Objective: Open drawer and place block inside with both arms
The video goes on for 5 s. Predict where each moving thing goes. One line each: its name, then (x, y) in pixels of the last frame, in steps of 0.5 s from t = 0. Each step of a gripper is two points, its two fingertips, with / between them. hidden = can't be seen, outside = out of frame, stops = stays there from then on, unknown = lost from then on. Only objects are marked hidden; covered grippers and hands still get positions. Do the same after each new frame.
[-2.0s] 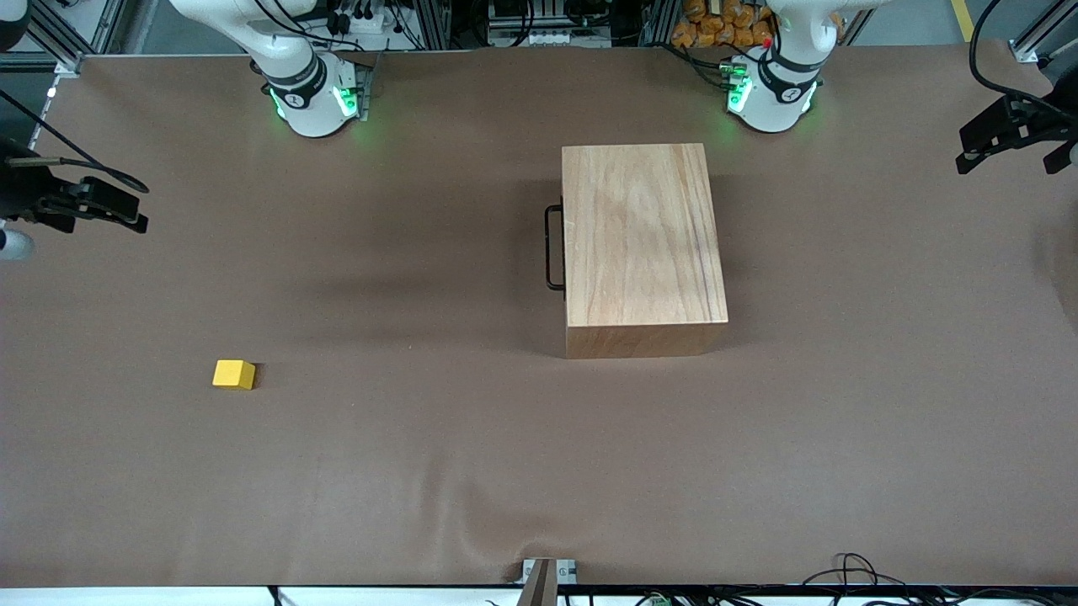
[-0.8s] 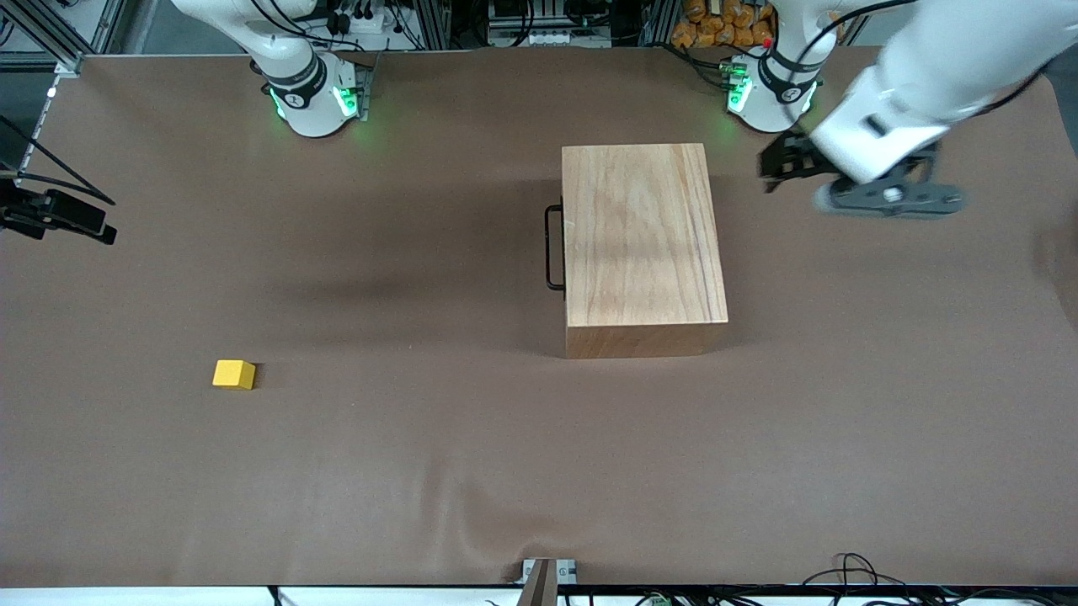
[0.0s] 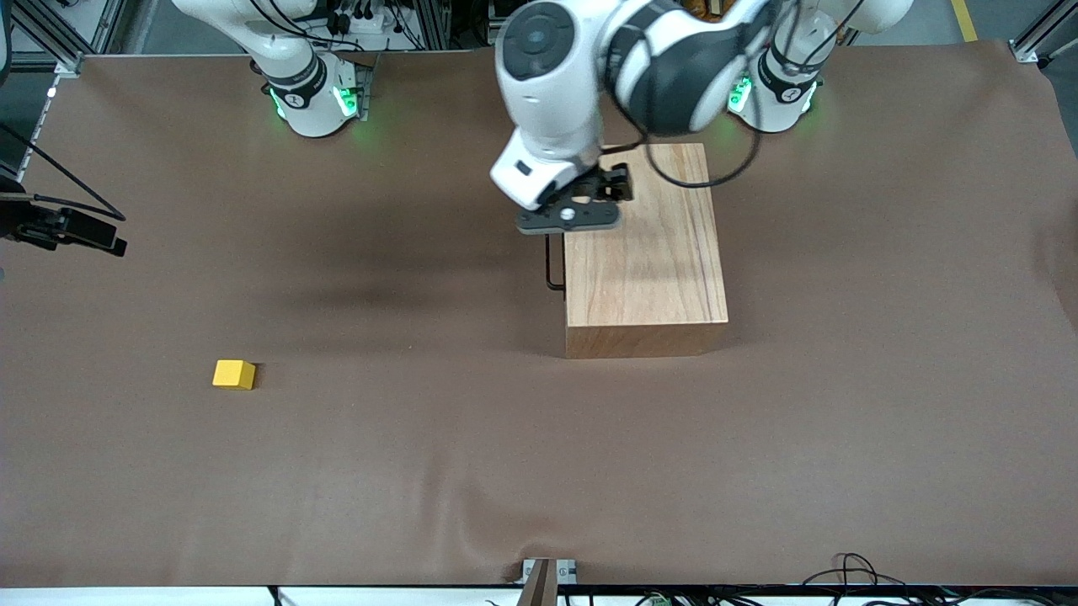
wooden drawer with black handle: (630, 251) (630, 251) (630, 251) (630, 251) (630, 251) (630, 251) (629, 251) (624, 251) (616, 251) (605, 251) (594, 251)
robot's left gripper: (549, 210)/(608, 206) (510, 218)/(560, 213) (500, 232)/(545, 225) (503, 238)/(547, 232) (509, 243)/(550, 237) (511, 243)/(551, 238) (510, 244)/(550, 239) (503, 246)/(544, 242) (492, 247)/(533, 244) (483, 246)/(524, 245) (470, 245)/(511, 246)
robot's right gripper: (59, 244)/(121, 249) (67, 250)/(128, 256) (72, 254)/(132, 259) (72, 256)/(133, 261) (75, 257)/(135, 263) (78, 258)/(137, 263) (83, 262)/(142, 268) (89, 266)/(147, 272) (90, 267)/(148, 272) (88, 266)/(146, 272) (77, 261)/(137, 266)

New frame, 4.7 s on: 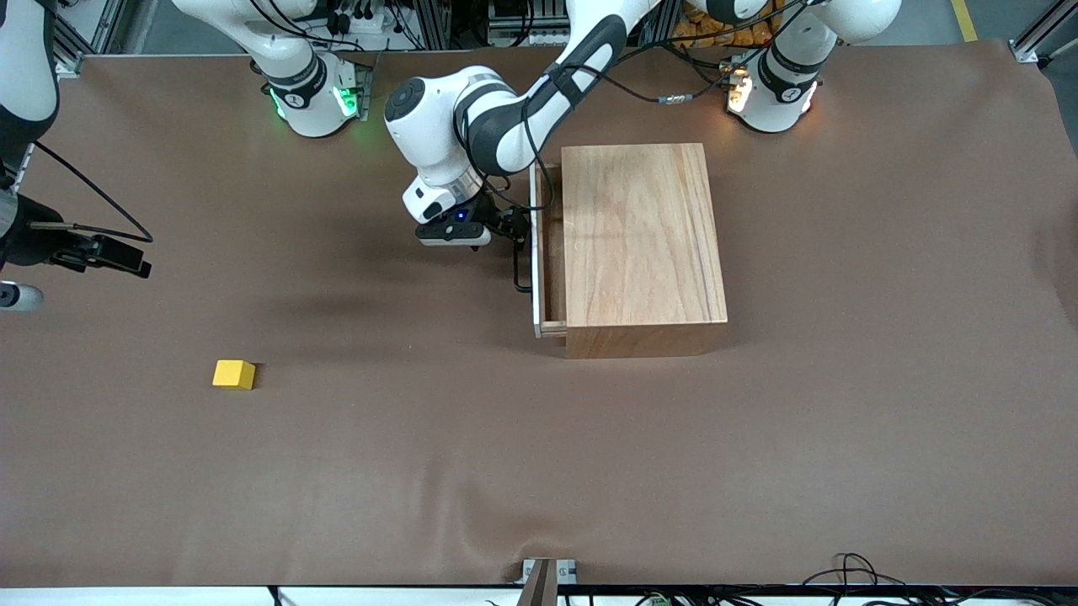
wooden drawer with black handle: (600, 251) (589, 251) (578, 251) (568, 251) (558, 251) stops
robot's left gripper: (477, 246)/(518, 246) (463, 246)/(505, 248) (455, 245)/(497, 249) (436, 239)/(479, 247) (420, 225)/(465, 234) (451, 185)/(511, 189) (650, 229)/(727, 233) (860, 281)/(938, 277) (930, 265)/(1003, 259) (978, 266)/(1050, 255) (963, 262)/(1036, 255)
robot's right gripper: (87, 266)/(146, 271) (51, 258)/(115, 263) (51, 249)/(115, 254) (59, 249)/(122, 254) (65, 250)/(127, 255) (68, 257)/(129, 262) (107, 303)/(163, 308) (159, 361)/(210, 365) (197, 378)/(243, 382) stops

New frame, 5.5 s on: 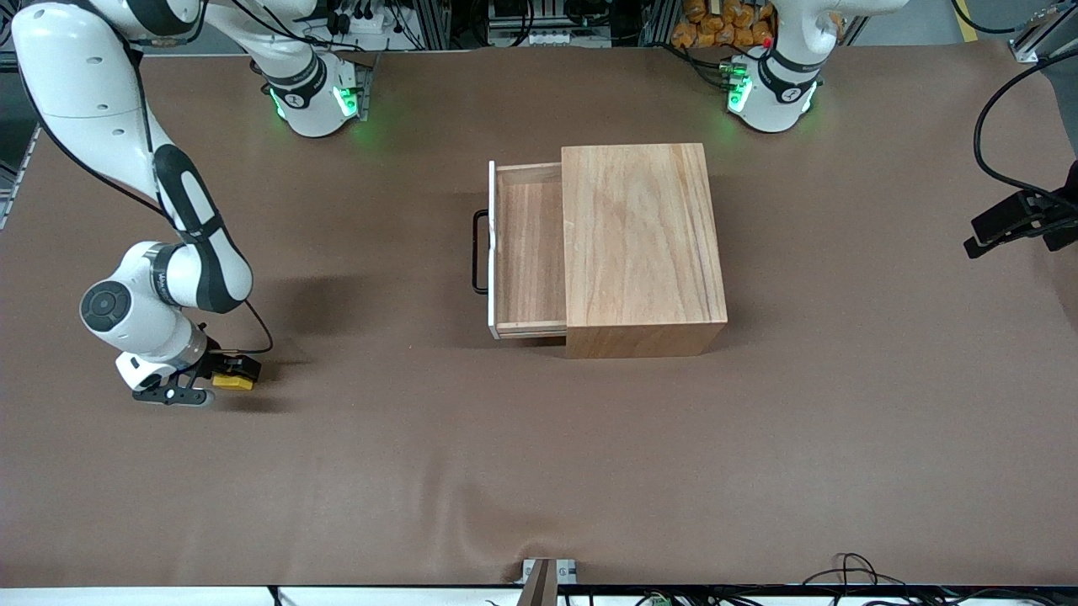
yellow block: (234, 374) (234, 374) (234, 375) (229, 377) (214, 380) (199, 384) (213, 365) (306, 325) (421, 274) (491, 259) (507, 264)
robot's left gripper: (973, 251)/(1047, 243) (974, 253)/(1048, 245) (976, 251)/(1051, 243) (978, 248)/(1052, 240) (973, 237)/(1046, 230) (962, 236)/(1037, 230) (963, 236)/(1038, 230) (990, 233)/(1068, 231) (973, 237)/(1050, 237) (965, 240)/(1043, 241) (965, 240)/(1042, 241)
robot's right gripper: (209, 374)/(252, 377) (214, 377)/(256, 380) (213, 380)/(255, 383) (217, 377)/(257, 379) (226, 379)/(251, 381) (194, 388)/(222, 390) (192, 377)/(222, 379) (287, 331)/(320, 334) (431, 266)/(463, 269) (482, 262)/(511, 271) (496, 261)/(515, 282)

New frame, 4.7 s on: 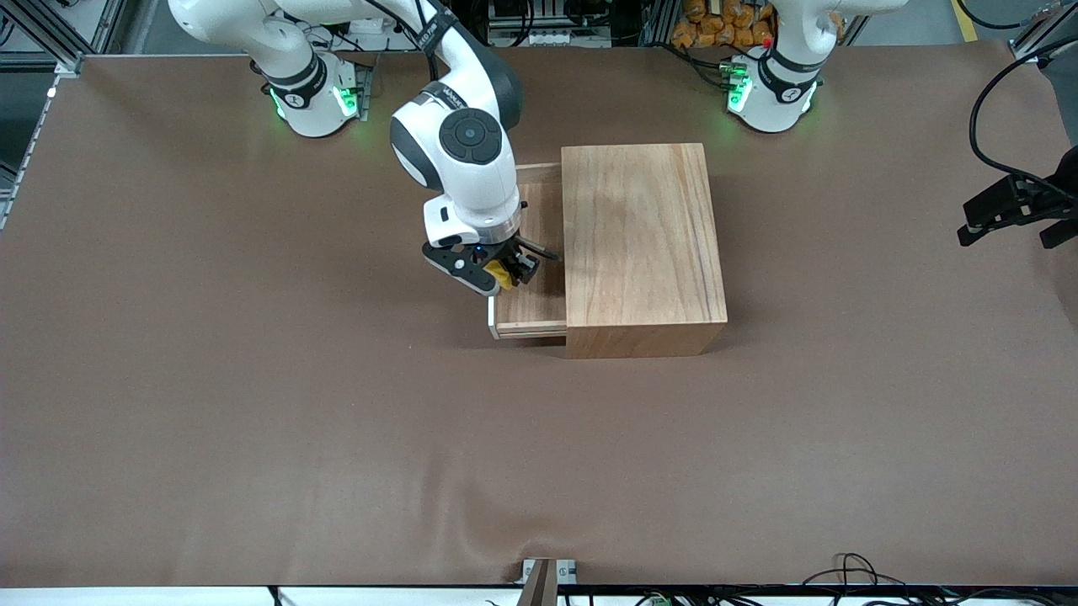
yellow block: (504, 269) (510, 259) (518, 259) (525, 258) stops
robot's left gripper: (964, 240)/(1042, 241) (967, 239)/(1044, 240) (968, 239)/(1046, 240) (969, 238)/(1046, 239) (968, 238)/(1045, 240) (967, 238)/(1045, 239) (967, 238)/(1045, 239) (967, 238)/(1045, 239) (966, 235)/(1044, 237) (960, 224)/(1037, 226) (933, 207)/(1009, 212)
robot's right gripper: (491, 266)/(516, 280) (509, 250)/(522, 274) (522, 243)/(527, 268) (530, 250)/(536, 275) (528, 230)/(538, 274) (492, 226)/(505, 275) (372, 246)/(398, 295) (236, 244)/(274, 287) (106, 226)/(158, 248) (51, 199)/(114, 198) (58, 191)/(123, 191)

